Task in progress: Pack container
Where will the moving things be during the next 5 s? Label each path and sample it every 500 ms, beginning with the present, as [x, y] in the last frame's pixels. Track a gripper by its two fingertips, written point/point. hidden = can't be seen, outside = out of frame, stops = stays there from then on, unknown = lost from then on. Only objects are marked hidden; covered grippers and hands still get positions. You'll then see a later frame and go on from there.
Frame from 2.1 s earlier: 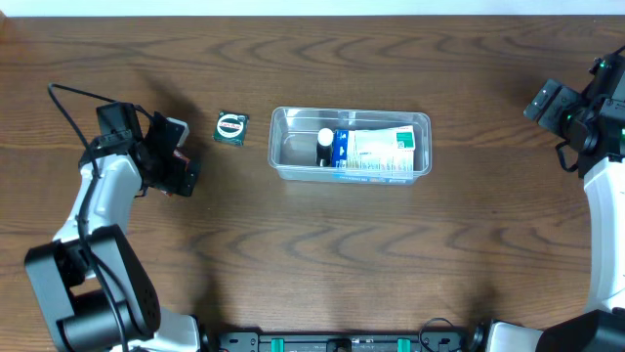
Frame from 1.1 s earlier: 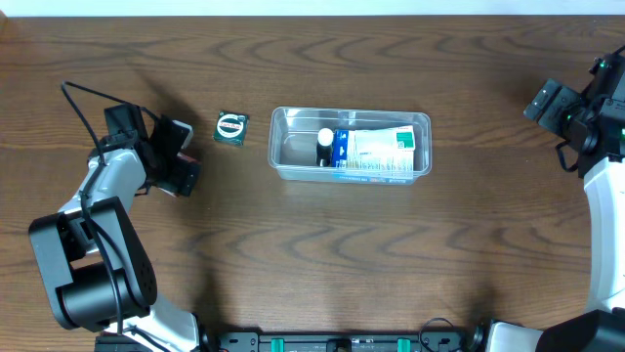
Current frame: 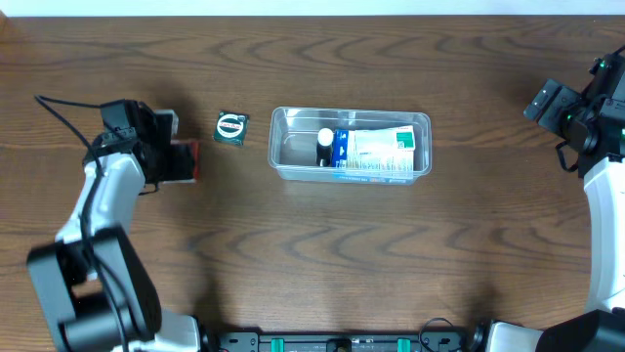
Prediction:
red medicine box: [180, 161] [246, 113] [302, 112] [300, 121] [297, 135] [297, 142] [297, 148] stops
robot's left gripper: [165, 164]/[191, 164] [234, 111]/[257, 117] [285, 109]/[310, 118] [281, 122]/[304, 125] [278, 138]/[301, 139] [275, 134]/[307, 134] [276, 128]/[309, 129] [221, 117]/[264, 119] [196, 121]/[246, 131] [170, 101]/[222, 105] [174, 98]/[221, 99]

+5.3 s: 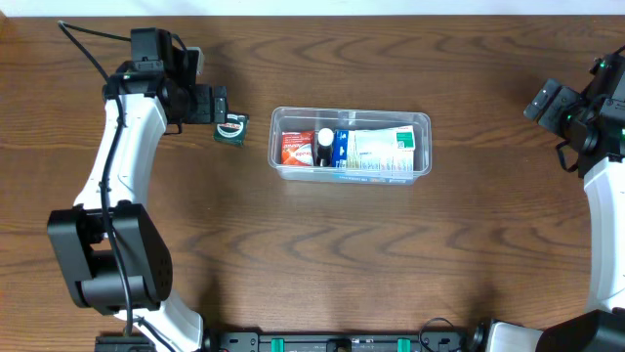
dark green box with white circle: [230, 128] [230, 128] [230, 128] [230, 128] [230, 128] [230, 128] [230, 128] [229, 127] [227, 125] [228, 119] [260, 122]
robot's left gripper: [181, 106]/[225, 108] [197, 123]/[238, 126] [202, 125]/[242, 130] [202, 122]/[242, 127] [203, 121]/[243, 126] [207, 125]/[246, 130] [203, 125]/[243, 130] [204, 128]/[243, 135] [212, 129]/[236, 133] [200, 110]/[227, 112] [255, 128]/[283, 131]

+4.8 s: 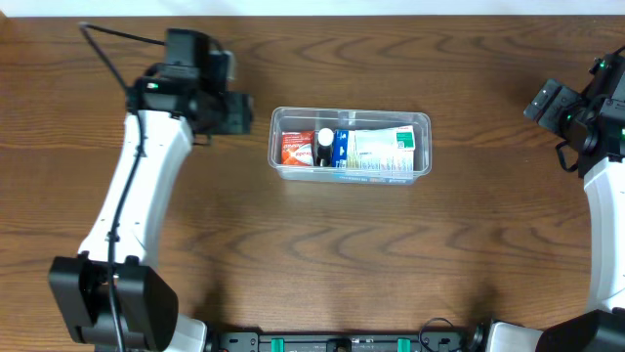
dark green box with white circle: [235, 115] [297, 133] [303, 136] [301, 139] [297, 151] stops
robot's left gripper: [221, 116]/[249, 117] [280, 136]/[308, 140] [288, 141]/[315, 142] [282, 139]/[315, 141] [278, 141]/[316, 144] [240, 135]/[293, 139] [190, 215]/[250, 229] [169, 188]/[231, 197] [158, 175]/[213, 175] [174, 192]/[225, 193] [168, 199]/[219, 198]

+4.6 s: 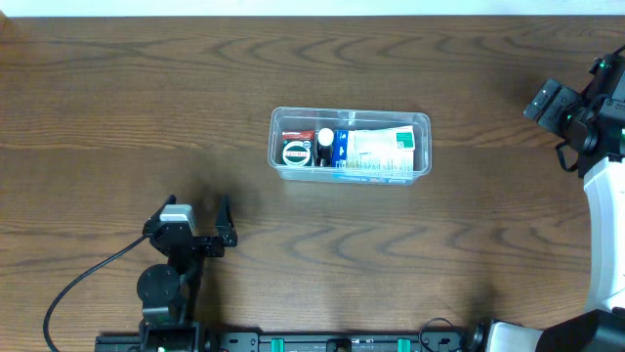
robot's right gripper: [543, 97]/[591, 125] [543, 97]/[591, 125] [543, 97]/[591, 125] [543, 97]/[591, 125] [536, 85]/[589, 111] [536, 108]/[604, 128] [496, 159]/[563, 157] [468, 183]/[527, 178] [461, 191]/[518, 186] [456, 197]/[509, 194] [458, 197]/[511, 194]

